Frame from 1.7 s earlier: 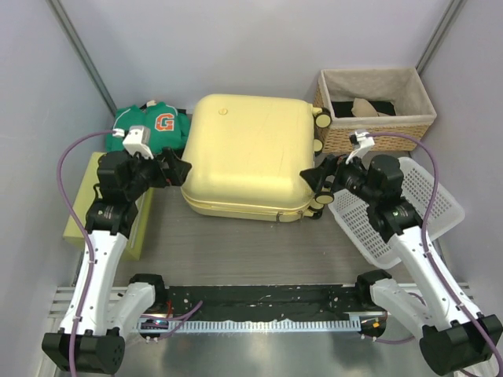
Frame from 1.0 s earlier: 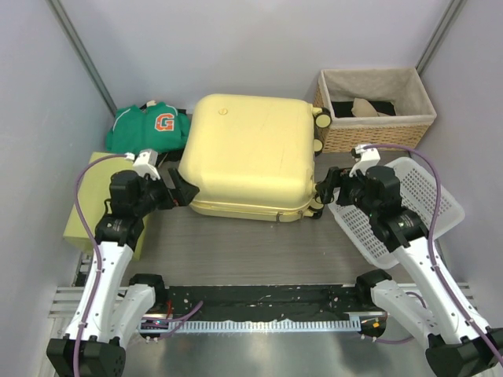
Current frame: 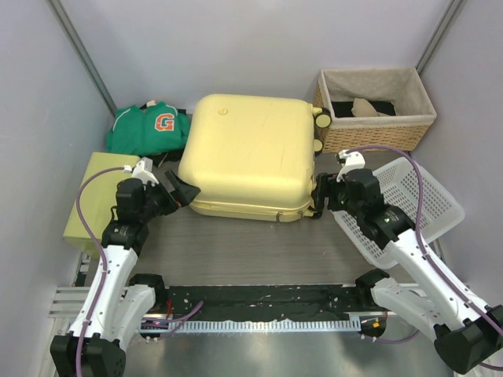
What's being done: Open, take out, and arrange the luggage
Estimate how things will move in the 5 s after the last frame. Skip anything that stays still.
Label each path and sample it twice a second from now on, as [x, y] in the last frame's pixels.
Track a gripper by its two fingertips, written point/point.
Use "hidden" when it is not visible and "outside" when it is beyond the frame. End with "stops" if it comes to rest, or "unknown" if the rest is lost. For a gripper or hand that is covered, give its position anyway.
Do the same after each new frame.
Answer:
yellow hard-shell suitcase: [251, 157] [251, 157] [251, 157] [251, 156] [250, 151] [244, 152] [243, 152] [243, 152] [246, 151] [251, 147] [256, 143]
robot's left gripper: [178, 197]/[197, 188] [177, 199]/[196, 189] [182, 198]/[197, 190] [185, 197]/[197, 190] [179, 178]/[190, 169] [169, 182]/[185, 170] [165, 198]/[182, 183] [171, 204]/[188, 189] [178, 198]/[196, 185] [183, 185]/[200, 172] [185, 160]/[202, 148]
robot's right gripper: [313, 193]/[336, 191] [312, 195]/[334, 192] [317, 184]/[344, 181] [316, 167]/[340, 167] [302, 178]/[324, 176] [267, 200]/[286, 193] [279, 180]/[307, 173] [295, 117]/[320, 116] [297, 124]/[316, 125] [304, 144]/[326, 146] [299, 152]/[320, 157]

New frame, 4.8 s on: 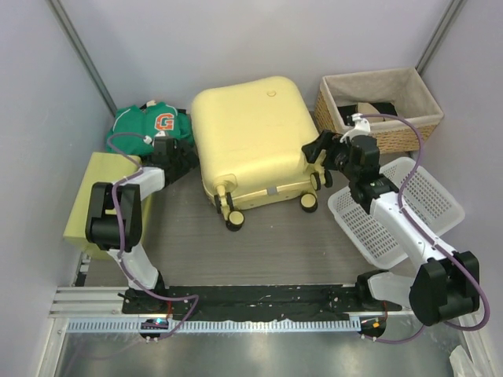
yellow hard-shell suitcase: [255, 145] [257, 141] [260, 139] [265, 138] [269, 136] stops
robot's left gripper: [184, 173]/[201, 160] [183, 150]/[202, 139] [169, 132]/[193, 122] [172, 174]/[194, 166] [192, 182]/[213, 177] [197, 191]/[218, 188] [201, 192]/[219, 192] [209, 184]/[218, 185] [216, 184]/[216, 185] [218, 190]/[219, 190] [201, 184]/[220, 188]
robot's right gripper: [302, 149]/[324, 153] [297, 156]/[319, 161] [295, 164]/[319, 168] [300, 162]/[323, 165] [305, 177]/[330, 177] [313, 179]/[340, 180] [314, 173]/[339, 173] [314, 174]/[338, 174] [314, 174]/[334, 174] stops

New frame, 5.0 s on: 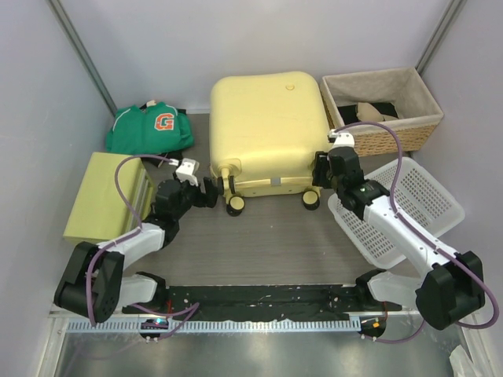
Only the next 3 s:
robot's left gripper: [201, 183]/[220, 188] [206, 186]/[225, 192] [214, 180]/[230, 186] [223, 182]/[228, 185] [229, 185]/[230, 186] [235, 190]/[236, 190] [245, 193]/[245, 194]
robot's right gripper: [316, 173]/[332, 173] [324, 164]/[339, 164] [325, 160]/[339, 159] [323, 160]/[338, 159] stops

